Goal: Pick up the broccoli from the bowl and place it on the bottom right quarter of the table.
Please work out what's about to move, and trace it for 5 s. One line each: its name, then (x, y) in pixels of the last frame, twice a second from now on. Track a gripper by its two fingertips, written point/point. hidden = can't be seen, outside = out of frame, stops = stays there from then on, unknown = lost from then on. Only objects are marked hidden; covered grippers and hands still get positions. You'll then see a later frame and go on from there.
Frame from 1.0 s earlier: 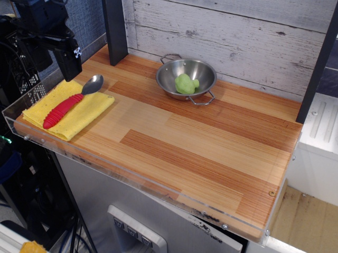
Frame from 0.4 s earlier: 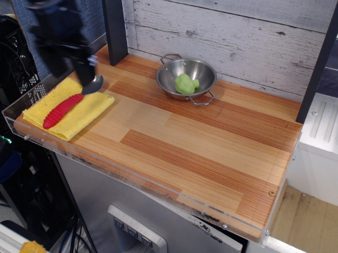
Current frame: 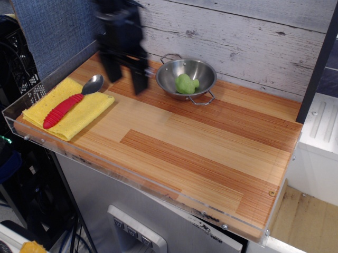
green toy broccoli: (186, 84) (186, 84) (186, 84) (186, 84) (185, 84) (177, 84) (167, 76) (155, 52) (184, 70) (196, 117) (208, 140)
steel bowl with handles: (186, 79) (186, 79) (186, 79) (186, 79) (185, 80) (179, 79) (170, 81) (160, 86) stops
black robot gripper: (114, 81)/(139, 93) (144, 74)/(168, 87) (146, 51)/(171, 61) (162, 65)/(186, 76) (165, 83)/(188, 95) (162, 87)/(182, 95) (153, 80)/(173, 88) (143, 57)/(164, 66) (172, 74)/(194, 86) (182, 120)/(206, 135) (193, 142)/(217, 158)

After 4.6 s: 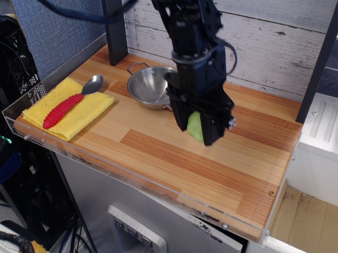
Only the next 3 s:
green toy broccoli: (199, 126) (211, 143) (217, 157) (216, 165) (214, 170) stops
black robot gripper: (184, 130)/(209, 144) (195, 145)/(219, 162) (194, 144)/(221, 162) (174, 118)/(209, 138) (158, 104)/(196, 123) (149, 107)/(184, 125) (147, 108)/(181, 125)

